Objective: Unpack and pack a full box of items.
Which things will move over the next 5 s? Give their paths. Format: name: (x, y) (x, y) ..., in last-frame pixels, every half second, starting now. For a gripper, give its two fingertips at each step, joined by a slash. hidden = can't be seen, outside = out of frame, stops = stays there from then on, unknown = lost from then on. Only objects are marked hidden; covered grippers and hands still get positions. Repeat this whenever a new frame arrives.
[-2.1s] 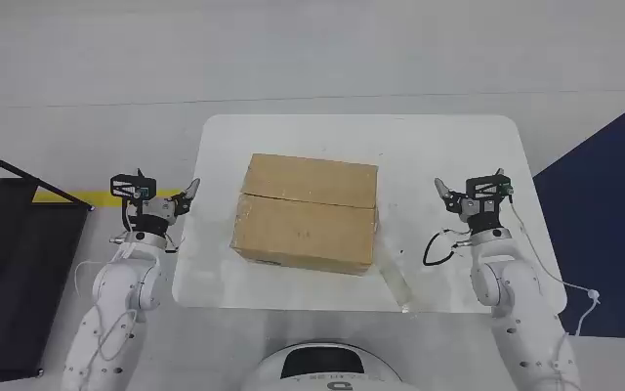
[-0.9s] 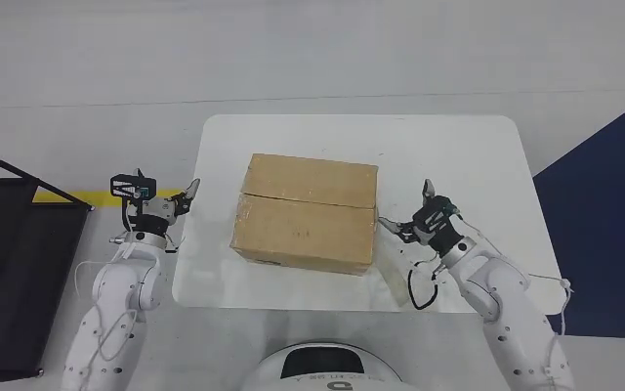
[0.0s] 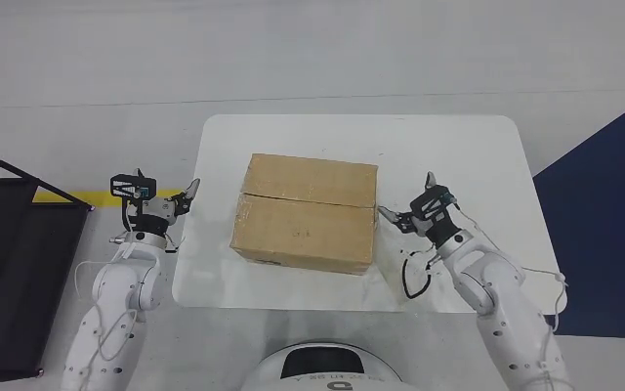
robot's right gripper: (375, 208)/(424, 174) (368, 207)/(417, 172) (359, 179)/(405, 143) (367, 146)/(417, 130) (383, 207)/(425, 170) (374, 236)/(416, 192) (365, 236)/(411, 189) (369, 212)/(418, 174) (357, 228)/(400, 180) (357, 286)/(375, 218) (356, 272)/(384, 208)

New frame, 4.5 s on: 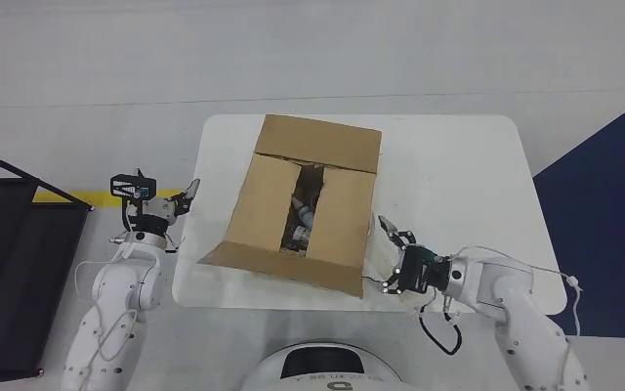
cardboard box: (301, 210) (300, 212) (299, 215) (298, 217) (298, 217) (298, 217) (301, 219) (308, 221) (312, 221) stops
robot's left gripper: (135, 172)/(200, 180) (135, 172)/(200, 180) (135, 172)/(200, 180) (132, 166)/(200, 175) (193, 141)/(252, 176) (226, 144)/(273, 187) (283, 155)/(310, 203) (309, 141)/(349, 195) (366, 151)/(393, 208) (270, 113)/(326, 162) (134, 157)/(205, 183)
robot's right gripper: (357, 286)/(375, 218) (356, 272)/(384, 208) (361, 261)/(396, 200) (348, 295)/(369, 227) (351, 287)/(374, 222) (374, 281)/(402, 217) (381, 285)/(411, 221) (387, 277)/(420, 216) (497, 280)/(549, 238) (488, 263)/(543, 210) (409, 246)/(461, 185)

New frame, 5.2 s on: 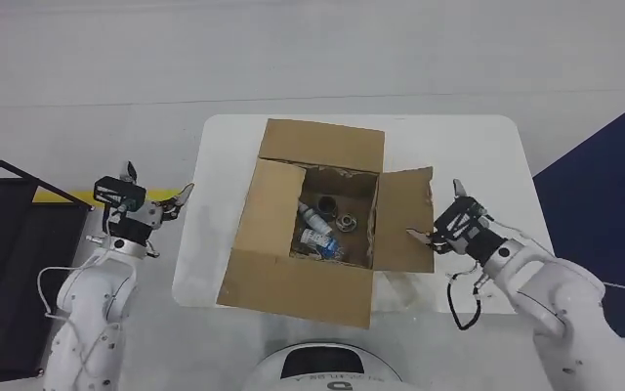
robot's left gripper: (125, 163)/(194, 185) (162, 168)/(223, 193) (163, 168)/(223, 193) (163, 168)/(223, 193) (163, 168)/(223, 193) (163, 168)/(223, 193) (87, 161)/(156, 168) (75, 164)/(140, 171) (115, 163)/(173, 174) stops
robot's right gripper: (403, 231)/(451, 182) (398, 216)/(448, 172) (366, 227)/(406, 167) (343, 220)/(371, 159) (308, 219)/(314, 163) (271, 209)/(286, 148) (238, 202)/(250, 137) (219, 202)/(220, 142) (203, 211)/(210, 144) (288, 233)/(306, 167) (292, 237)/(309, 174)

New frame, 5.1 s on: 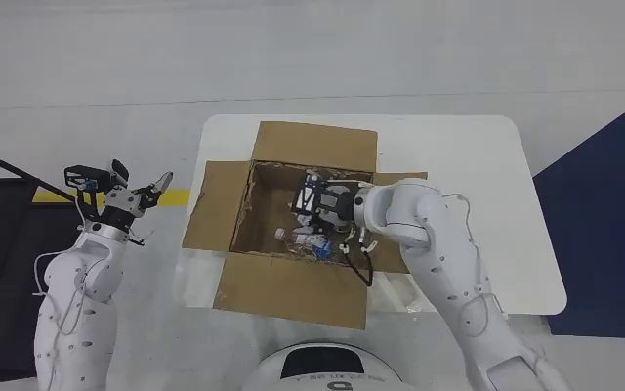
black cylindrical part: hidden hidden hidden hidden (321, 207) (321, 207) (320, 205) (317, 205) (322, 203) (366, 211) (420, 222)
robot's right gripper: (292, 234)/(309, 174) (301, 241)/(320, 186) (301, 241)/(320, 186) (295, 248)/(315, 195) (299, 232)/(329, 191) (304, 219)/(329, 196) (299, 221)/(331, 194) (306, 215)/(320, 201) (304, 205)/(321, 188) (364, 189)/(390, 177) (426, 197)/(454, 197)

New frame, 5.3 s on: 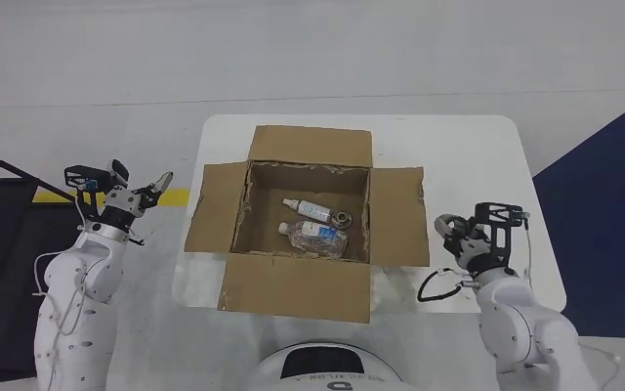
black cylindrical part: (452, 229) (442, 237) (436, 244) (436, 245) (437, 247) (438, 253) (438, 254) (438, 254) (438, 254) (438, 254) hidden
robot's right gripper: (440, 219)/(466, 221) (431, 230)/(452, 234) (418, 237)/(437, 240) (420, 238)/(438, 242) (425, 242)/(444, 246) (430, 247)/(456, 254) (428, 246)/(469, 258) (435, 240)/(477, 249) (440, 231)/(486, 237) (427, 225)/(472, 225) (394, 222)/(440, 215)

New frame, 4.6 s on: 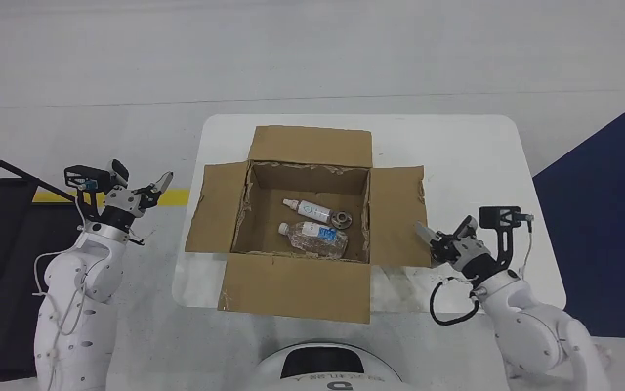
white spray bottle: (309, 209) (309, 209) (309, 209) hidden hidden hidden hidden hidden (322, 182) (394, 179) (468, 207)
robot's right gripper: (412, 222)/(459, 219) (393, 222)/(439, 215) (304, 199)/(360, 172) (264, 228)/(311, 192) (279, 218)/(318, 192) (291, 210)/(311, 195) (294, 214)/(310, 200) (293, 207)/(302, 199) (293, 177)/(307, 173) (412, 174)/(427, 180) (472, 181)/(483, 192)

